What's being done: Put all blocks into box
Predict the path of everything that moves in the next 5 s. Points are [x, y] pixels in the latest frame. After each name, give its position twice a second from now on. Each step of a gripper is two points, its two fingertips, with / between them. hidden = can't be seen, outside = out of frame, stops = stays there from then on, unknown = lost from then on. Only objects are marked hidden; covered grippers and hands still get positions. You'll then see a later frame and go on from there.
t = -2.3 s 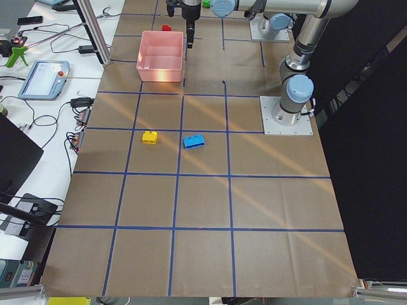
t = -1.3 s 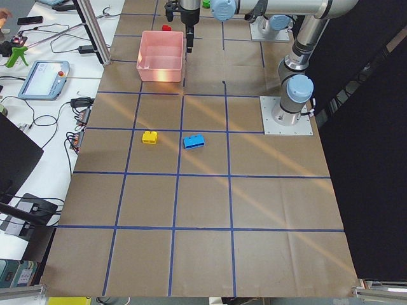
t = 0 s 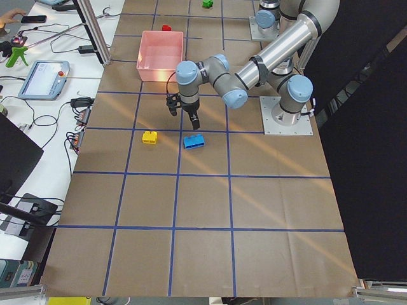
blue block: [194, 142] [194, 142] [194, 142] [194, 142] [193, 142] [184, 121] [174, 101] [164, 80] [165, 75] [166, 70] [167, 65]
robot's left gripper: [196, 129]/[190, 114] [196, 140]/[193, 126] [197, 146]/[195, 132] [199, 149]/[197, 135] [198, 148]/[197, 138] [195, 147]/[195, 138] [181, 128]/[181, 119] [169, 88]/[169, 79] [168, 62]/[171, 54] [167, 63]/[171, 56] [166, 62]/[171, 51]
robot's right gripper: outside outside outside outside outside outside [213, 0]/outside [212, 2]/outside [213, 5]/[203, 2] [214, 7]/[204, 4] [213, 7]/[205, 5]

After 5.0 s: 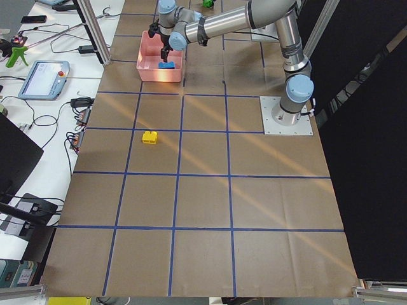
yellow block: [149, 137] [149, 137] [149, 137] [149, 137] [150, 137] [150, 136] [149, 134] [147, 116] [146, 89] [145, 62] [155, 62]
green block: [208, 3] hidden hidden hidden hidden hidden [163, 19] hidden hidden hidden [170, 51]
robot's left gripper: [166, 62]/[171, 51] [154, 75]/[157, 62] [149, 112]/[150, 98] [150, 138]/[153, 123] [150, 144]/[153, 129] [151, 144]/[153, 134] [152, 138]/[153, 135] [153, 133]/[154, 131] [149, 106]/[149, 104] [150, 65]/[151, 63] [160, 53]/[161, 51]
robot's right gripper: [213, 7]/[205, 5] [213, 6]/[206, 4] [212, 1]/outside outside outside outside [169, 17]/[166, 12] [169, 42]/[167, 36] [169, 43]/[167, 36] [164, 26]/[164, 18] [162, 14]/[162, 7]

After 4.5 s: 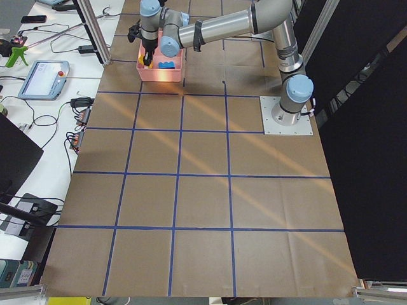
yellow block: [145, 62] [155, 62] [166, 67] hidden hidden hidden hidden hidden hidden hidden hidden
red block: hidden hidden hidden hidden hidden [164, 24] [163, 22] [161, 18] [164, 33] [162, 47] [158, 54]
robot's left gripper: [150, 65]/[151, 63] [160, 53]/[161, 51] [161, 53]/[166, 42] [168, 46]/[172, 33] [184, 42]/[187, 29] [195, 47]/[198, 35] stops
robot's right gripper: [164, 26]/[164, 18] [162, 14]/[162, 7] [158, 21]/[159, 14] [163, 28]/[164, 20] [167, 32]/[168, 25] [167, 31]/[167, 28] [161, 17]/[162, 14] [161, 22]/[162, 19] [166, 40]/[167, 36] [164, 38]/[167, 29] [165, 26]/[168, 18]

